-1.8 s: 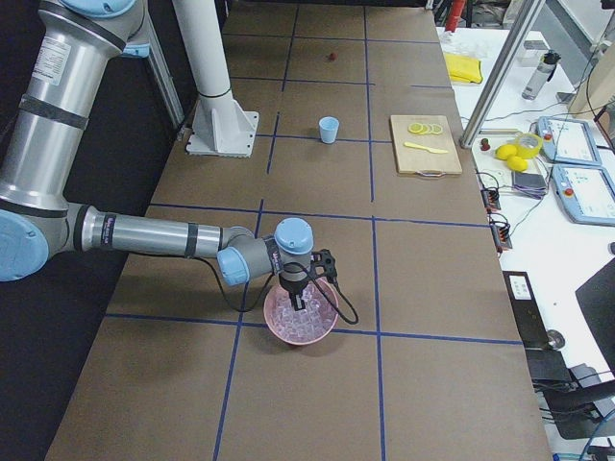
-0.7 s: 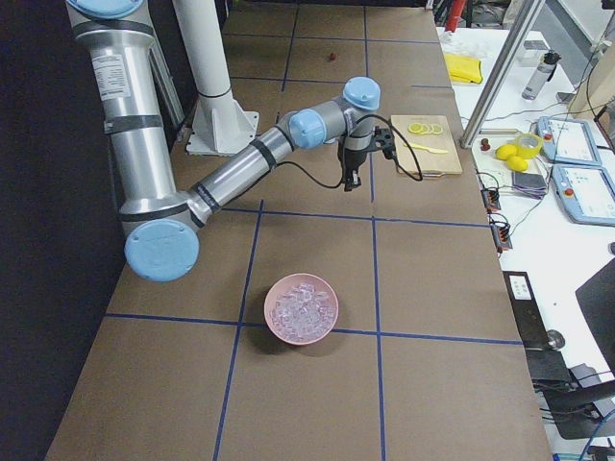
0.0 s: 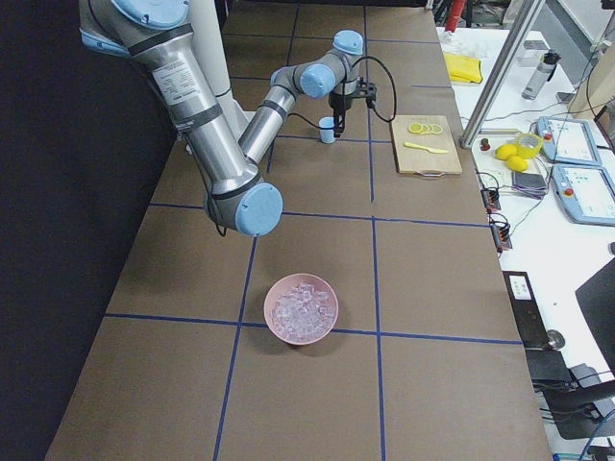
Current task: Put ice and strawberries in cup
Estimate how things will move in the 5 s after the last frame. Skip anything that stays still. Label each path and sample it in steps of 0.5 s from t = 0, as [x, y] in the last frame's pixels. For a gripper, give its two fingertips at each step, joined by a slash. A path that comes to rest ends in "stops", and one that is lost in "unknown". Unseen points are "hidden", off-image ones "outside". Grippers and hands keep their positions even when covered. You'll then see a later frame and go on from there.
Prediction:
clear ice cube: [338, 135] [333, 126] [329, 119] [329, 120] [329, 121] hidden hidden hidden hidden hidden hidden
robot's left gripper: outside outside outside outside outside outside outside [338, 4]/[339, 13] [331, 23]/[332, 32] [329, 41]/[331, 50] [331, 48]/[332, 57]
robot's right gripper: [335, 128]/[335, 133] [331, 116]/[331, 121] [328, 114]/[329, 118] [328, 116]/[328, 120] [328, 117]/[328, 121] [327, 110]/[328, 124] [333, 115]/[333, 131] [350, 134]/[354, 152] [362, 167]/[370, 187] [363, 189]/[373, 211] [360, 200]/[370, 224]

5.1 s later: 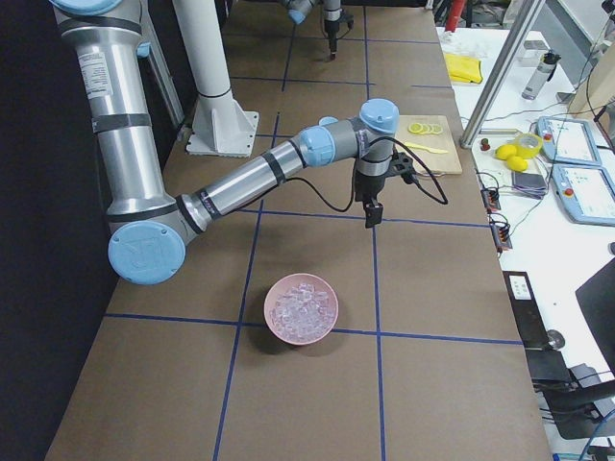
red strawberry: [332, 57] [332, 57] [332, 57] [332, 57] [332, 57] [332, 57] [332, 57] [335, 51] [339, 45] [344, 48] [340, 61]
robot's left gripper: [331, 49]/[333, 58] [332, 51]/[333, 60] [332, 51]/[333, 60] [332, 53]/[333, 60] [332, 53]/[333, 59] [332, 54]/[333, 59] [333, 54]/[334, 59] [335, 52]/[336, 55] [339, 41]/[340, 44] [344, 46]/[346, 49] [338, 61]/[339, 64]
robot's right gripper: [359, 202]/[369, 227] [357, 206]/[366, 231] [356, 208]/[365, 232] [355, 208]/[365, 233] [355, 209]/[365, 234] [355, 210]/[365, 235] [355, 210]/[365, 235] [355, 210]/[365, 235] [354, 217]/[363, 244] [361, 258]/[370, 288] [361, 292]/[368, 326]

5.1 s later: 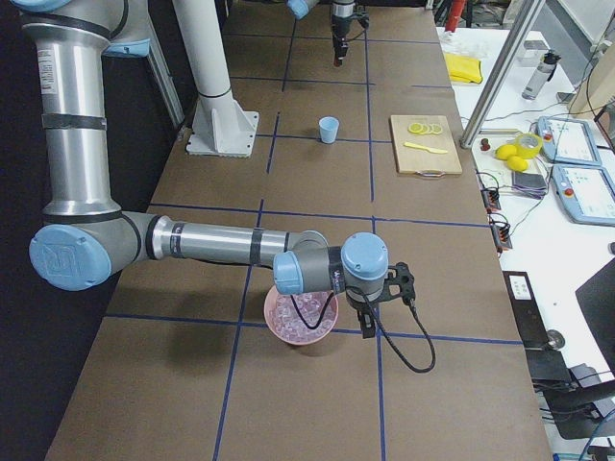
red strawberry: [338, 64] [332, 81] [328, 95] [329, 106] [330, 115] hidden hidden hidden hidden hidden hidden
robot's left gripper: [336, 65]/[337, 68] [330, 82]/[332, 85] [327, 96]/[328, 100] [331, 108]/[332, 112] [327, 116]/[328, 119] [327, 118]/[328, 122] [327, 113]/[330, 123] [334, 104]/[337, 114] [343, 79]/[345, 90] [360, 46]/[359, 57] [370, 9]/[367, 20]
robot's right gripper: [359, 294]/[365, 329] [354, 303]/[356, 339] [348, 319]/[348, 356] [349, 311]/[349, 347] stops

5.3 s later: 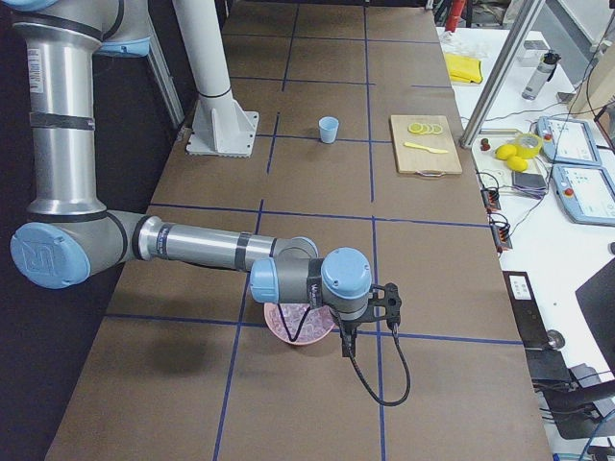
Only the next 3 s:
robot's left gripper: outside/[365, 4] outside stops

